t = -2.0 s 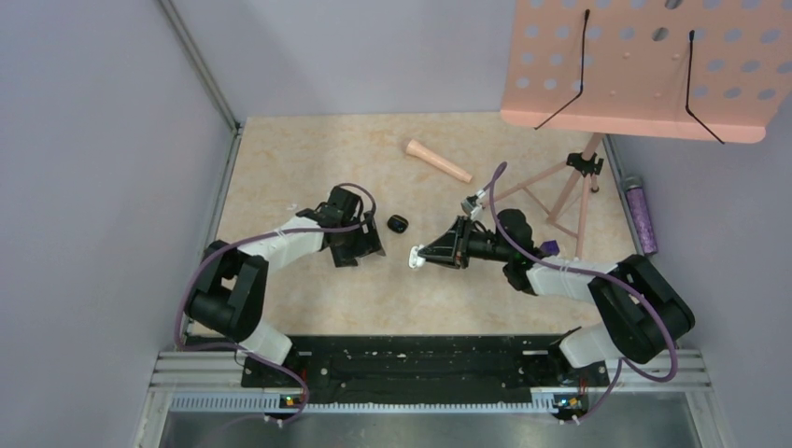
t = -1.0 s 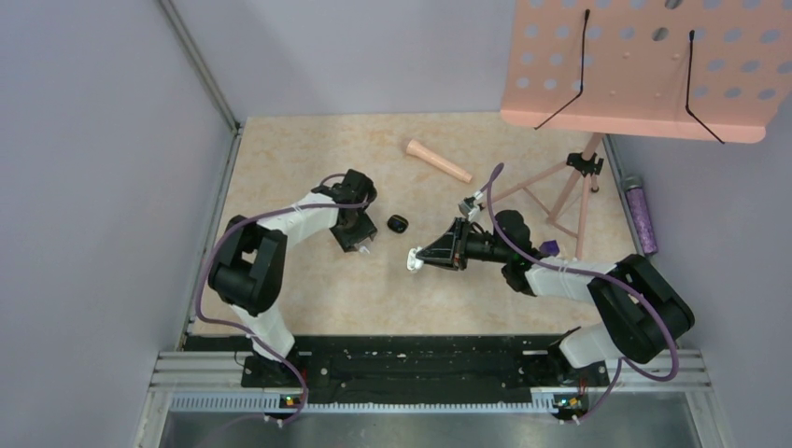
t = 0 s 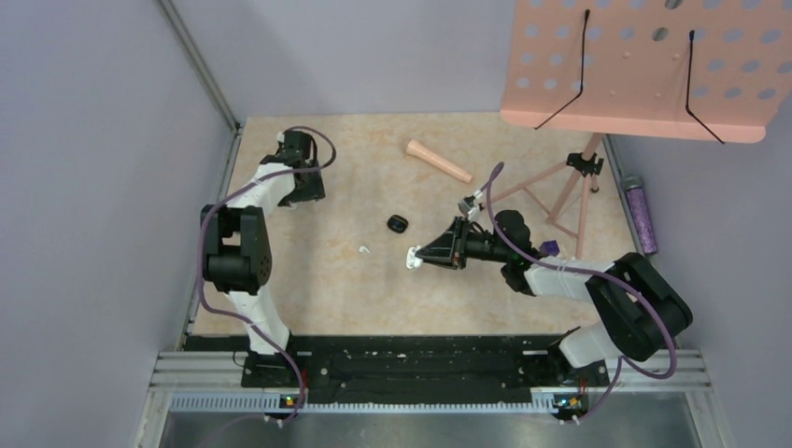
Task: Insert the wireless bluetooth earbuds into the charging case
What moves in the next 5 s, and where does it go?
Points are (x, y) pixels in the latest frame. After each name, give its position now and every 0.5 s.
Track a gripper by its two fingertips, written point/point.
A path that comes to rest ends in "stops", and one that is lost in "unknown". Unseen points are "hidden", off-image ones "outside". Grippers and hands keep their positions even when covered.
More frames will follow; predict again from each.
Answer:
white earbud: (293, 207) (293, 207) (295, 207) (296, 208) (296, 204) (304, 216) (329, 246) (348, 262) stops
robot's left gripper: (289, 204)/(314, 199) (288, 205)/(307, 202) (292, 207)/(300, 205) (294, 210)/(303, 208) (292, 206)/(300, 202) (295, 216)/(300, 213) (331, 252)/(337, 250) (332, 265)/(361, 257) (330, 248)/(349, 244) (324, 261)/(342, 256) (327, 278)/(346, 272)

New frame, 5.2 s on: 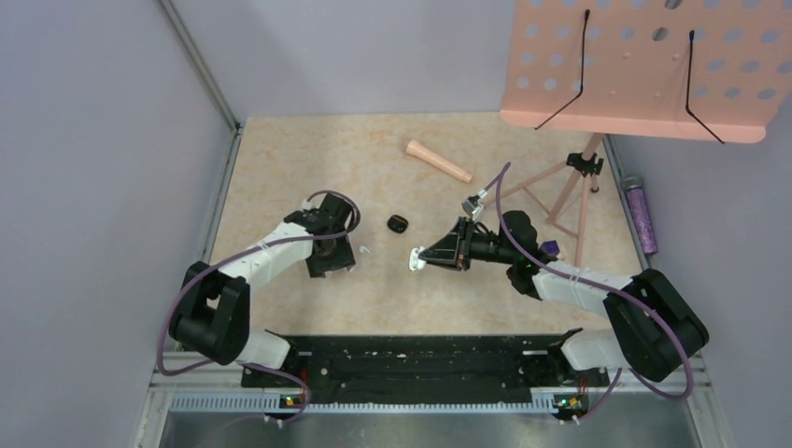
white charging case: (417, 259) (419, 267) (422, 277) (424, 287) (429, 294) (429, 296) (429, 296) (429, 296) (429, 295) (428, 293) (414, 277)
robot's left gripper: (325, 275)/(347, 268) (337, 260)/(358, 258) (344, 263)/(357, 264) (348, 261)/(361, 262) (350, 262)/(359, 263) (349, 264)/(358, 265) (351, 264)/(361, 266) (352, 264)/(363, 267) (352, 265)/(361, 267) (353, 264)/(358, 266) (361, 227)/(367, 228)
robot's right gripper: (419, 256)/(420, 258) (421, 256)/(422, 258) (424, 264)/(425, 265) (426, 284)/(427, 284) (431, 293)/(432, 292) (431, 293)/(432, 293) (431, 293)/(432, 293) (431, 293)/(432, 293) (431, 293)/(432, 292) (431, 292)/(432, 292) (417, 279)/(418, 280)

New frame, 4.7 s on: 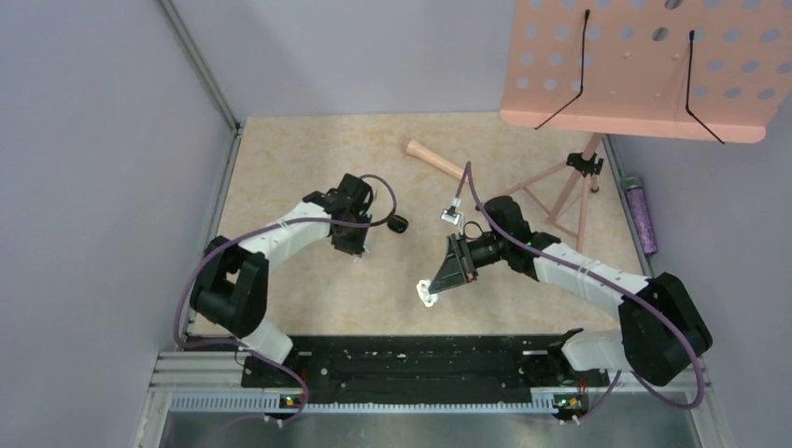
white charging case: (427, 292) (406, 266) (393, 240) (393, 235) (392, 230) stops
white earbud: (356, 256) hidden hidden hidden (386, 220) (390, 220) (391, 219) (391, 219) (392, 219) hidden hidden
robot's left gripper: (354, 253)/(360, 254) (367, 210)/(372, 211) (377, 193)/(382, 195) (378, 202)/(382, 205) (386, 217)/(389, 222) (389, 225)/(392, 229) (389, 222)/(392, 226) (391, 221)/(394, 226) (392, 224)/(395, 228) (393, 226)/(395, 231) (391, 223)/(398, 237)
robot's right gripper: (429, 290)/(430, 290) (408, 263)/(408, 265) (395, 237)/(395, 239) (394, 231)/(394, 234) (394, 226)/(394, 229) (397, 221)/(396, 224) stops

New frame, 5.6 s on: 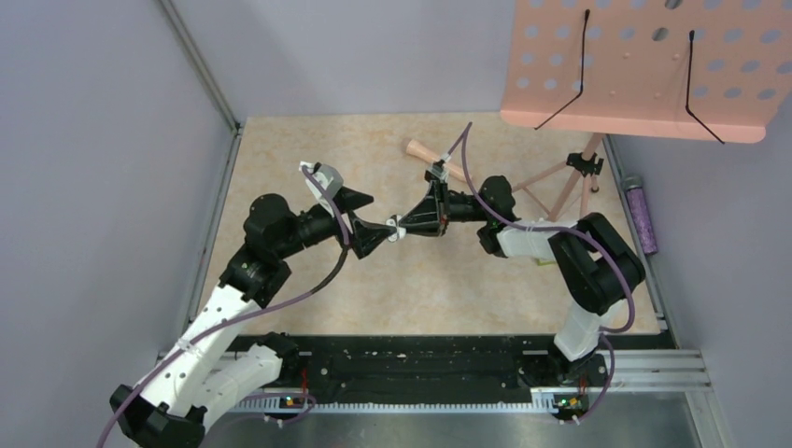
white charging case: (396, 228) (409, 254) (425, 273) (430, 278) stops
robot's left gripper: (374, 199)/(395, 226) (337, 205)/(370, 204) (344, 255)/(363, 246) (354, 254)/(367, 245) (357, 253)/(367, 247) (358, 252)/(362, 249) (342, 236)/(373, 222) (351, 239)/(373, 232) (364, 248)/(389, 245) (376, 251)/(400, 248) (391, 246)/(413, 243)
robot's right gripper: (398, 224)/(397, 227) (410, 251)/(410, 254) (427, 270)/(430, 272) (430, 274)/(433, 275) stops

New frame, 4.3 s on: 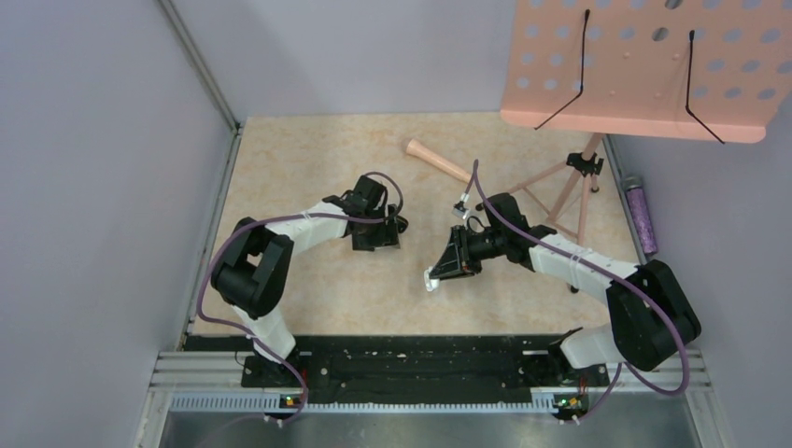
robot's left gripper: (374, 249)/(398, 246) (387, 248)/(410, 244) (389, 234)/(413, 233) (384, 238)/(407, 236) (373, 243)/(397, 240) (368, 243)/(395, 241) (365, 236)/(387, 242) (371, 243)/(386, 248) (370, 247)/(382, 252) stops

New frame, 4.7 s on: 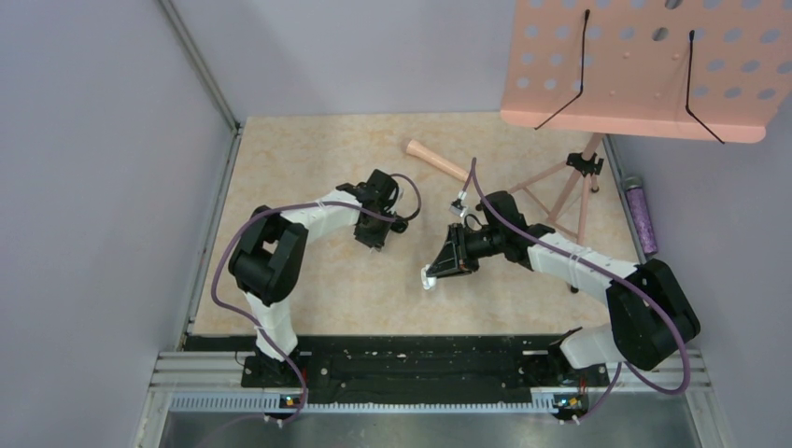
white charging case: (428, 277) (421, 271) (413, 262) (404, 246) (403, 247) (403, 245) stops
white earbud: (376, 249) hidden hidden (390, 210) (389, 216) (396, 226) stops
robot's left gripper: (373, 246)/(379, 249) (376, 241)/(381, 243) (382, 200)/(387, 202) (389, 207)/(393, 211) (389, 214)/(392, 219) (398, 226)/(401, 231) stops
robot's right gripper: (428, 275)/(430, 276) (428, 275)/(430, 276) (414, 261)/(415, 263) (405, 243)/(406, 245) (404, 242)/(405, 245) (406, 238)/(405, 241) stops

